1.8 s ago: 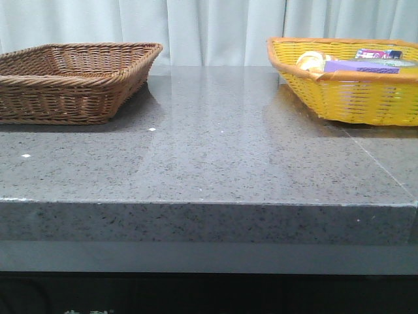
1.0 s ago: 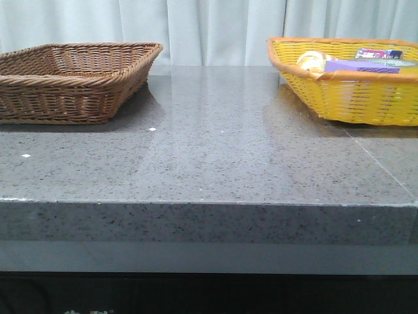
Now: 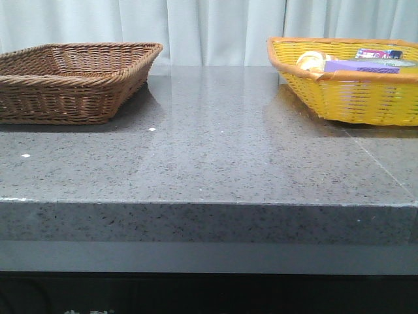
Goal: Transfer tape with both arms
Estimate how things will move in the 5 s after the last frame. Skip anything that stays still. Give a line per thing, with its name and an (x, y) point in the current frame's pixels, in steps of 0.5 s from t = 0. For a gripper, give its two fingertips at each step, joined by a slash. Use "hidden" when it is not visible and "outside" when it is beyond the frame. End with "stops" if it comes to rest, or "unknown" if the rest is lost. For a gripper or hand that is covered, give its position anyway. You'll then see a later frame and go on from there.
yellow tape roll: (386, 80) (386, 80) (386, 80) (386, 80) (386, 80) (386, 80) (388, 64) (387, 16) (323, 39) (253, 75) (210, 102)
robot's right gripper: outside outside outside outside (417, 27)/outside (393, 68)/outside (402, 74)/(416, 75) (409, 11)/outside outside (223, 45)/(236, 45) (220, 87)/(240, 85)

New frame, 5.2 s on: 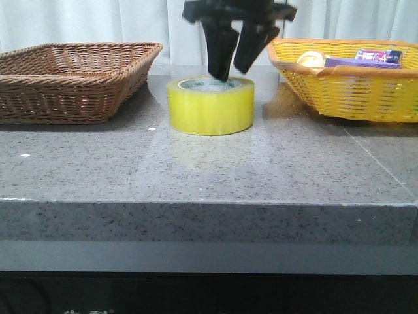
yellow tape roll: (210, 106) (209, 106) (209, 107) (209, 107) (209, 107) (209, 107) (209, 107) (209, 107) (210, 102) (214, 59) (161, 6)
robot's left gripper: outside outside outside outside outside (151, 19)/(178, 28) (217, 59)/(243, 72) (220, 102)/(244, 117) (218, 112)/(228, 119) (232, 58)/(242, 61) outside
robot's right gripper: (218, 67)/(241, 65) outside outside outside stops

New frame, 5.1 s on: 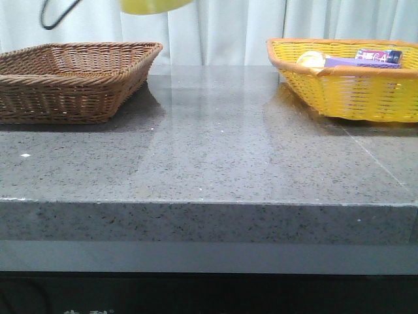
yellow tape roll: (155, 0) (64, 16) (54, 58) (62, 68) (67, 73) stops
robot's left gripper: outside (84, 13)/(95, 15) (73, 55)/(85, 57) (65, 47)/(89, 49) outside outside outside stops

